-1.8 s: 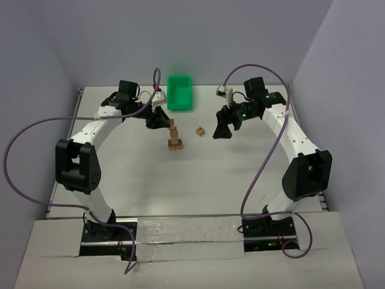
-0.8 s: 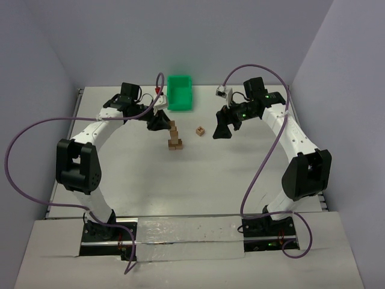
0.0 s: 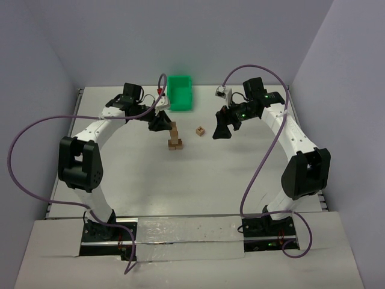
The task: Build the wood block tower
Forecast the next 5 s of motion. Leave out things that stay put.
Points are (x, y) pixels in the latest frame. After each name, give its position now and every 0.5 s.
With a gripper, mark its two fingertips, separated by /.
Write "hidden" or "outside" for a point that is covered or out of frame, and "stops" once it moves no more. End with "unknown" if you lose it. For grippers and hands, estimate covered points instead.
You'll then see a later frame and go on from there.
wooden cube with dark marking: (200, 131) (200, 131) (200, 131) (200, 131) (200, 131) (200, 131) (201, 128) (202, 126) (202, 125) (193, 147) (185, 168)
robot's left gripper: (172, 123)/(172, 128) (172, 122)/(173, 129) (172, 117)/(173, 133) (156, 97)/(161, 116) (144, 103)/(151, 121) (144, 106)/(151, 124) (144, 106)/(151, 124) (144, 106)/(151, 124) (145, 115)/(151, 131) (143, 128)/(148, 142) (128, 122)/(136, 136)
robot's right gripper: (213, 137)/(221, 125) (213, 137)/(221, 125) (214, 136)/(222, 125) (208, 125)/(221, 115) (198, 135)/(209, 126) (197, 131)/(206, 124) (197, 132)/(205, 126) (197, 132)/(202, 128) (201, 121)/(204, 116) (197, 116)/(199, 109) (185, 169)/(184, 161)

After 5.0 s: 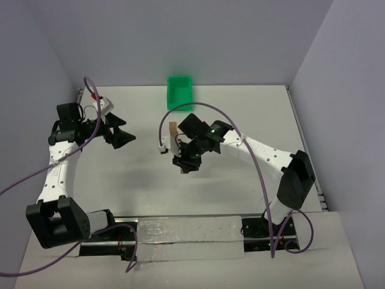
wooden cube with dark marking: (184, 169) (176, 173) (173, 178) hidden hidden hidden hidden (179, 134) (178, 130) (175, 123) (174, 121)
robot's right gripper: (184, 171)/(184, 164) (172, 180)/(173, 173) (165, 178)/(167, 172) (161, 180)/(163, 172) (161, 182)/(163, 173) (161, 183)/(163, 175) (163, 182)/(164, 174) (172, 155)/(173, 147) (177, 136)/(178, 128) (173, 127)/(174, 120) (174, 126)/(175, 119)

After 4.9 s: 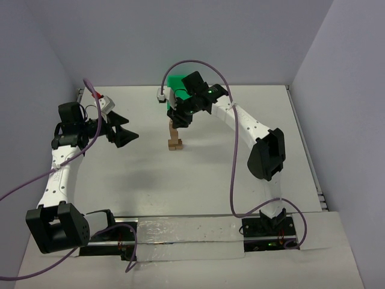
robot's right gripper: (173, 127)/(174, 120) (175, 125)/(175, 118) (174, 125)/(175, 119) (174, 127)/(174, 121) (173, 127)/(173, 121) (172, 126)/(173, 120) (172, 127)/(172, 121) (172, 127)/(172, 120) (171, 127)/(172, 121) (171, 133)/(173, 116) (171, 118)/(175, 98)

